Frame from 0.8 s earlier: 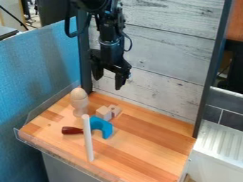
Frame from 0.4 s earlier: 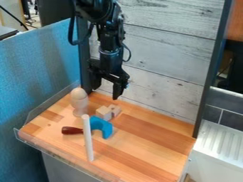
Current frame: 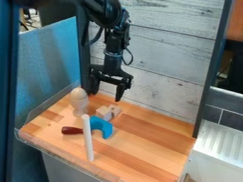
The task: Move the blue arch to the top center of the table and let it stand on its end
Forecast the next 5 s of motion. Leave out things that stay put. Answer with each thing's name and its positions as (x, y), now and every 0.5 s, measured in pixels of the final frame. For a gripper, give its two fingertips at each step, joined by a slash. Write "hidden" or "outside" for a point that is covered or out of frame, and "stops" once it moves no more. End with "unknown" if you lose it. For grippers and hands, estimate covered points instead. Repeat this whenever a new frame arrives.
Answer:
blue arch block: (101, 127) (101, 127) (101, 127) (101, 127) (100, 128) (97, 132) (95, 134) (113, 131) (118, 127) (123, 120) (119, 112)
dark red wooden peg: (76, 131) (76, 131) (76, 131) (76, 131) (76, 131) (75, 134) (80, 131) (83, 129) stops
black robot gripper: (94, 95)/(117, 101) (95, 105)/(118, 106) (95, 112)/(117, 112) (92, 117)/(113, 115) (85, 126)/(105, 123) (83, 135)/(100, 132) (89, 134)/(99, 134) (108, 129)/(118, 132) (114, 125)/(123, 129) (119, 119)/(127, 123) (116, 110)/(125, 114)

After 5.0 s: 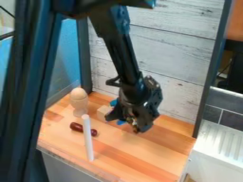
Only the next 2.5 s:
blue arch block: (119, 112) (127, 115) (129, 116) (131, 116) stops
black robot gripper: (116, 110)/(125, 114) (123, 115)/(133, 118) (126, 116)/(135, 119) (126, 118)/(139, 119) (118, 117)/(140, 113) (108, 105)/(133, 106)

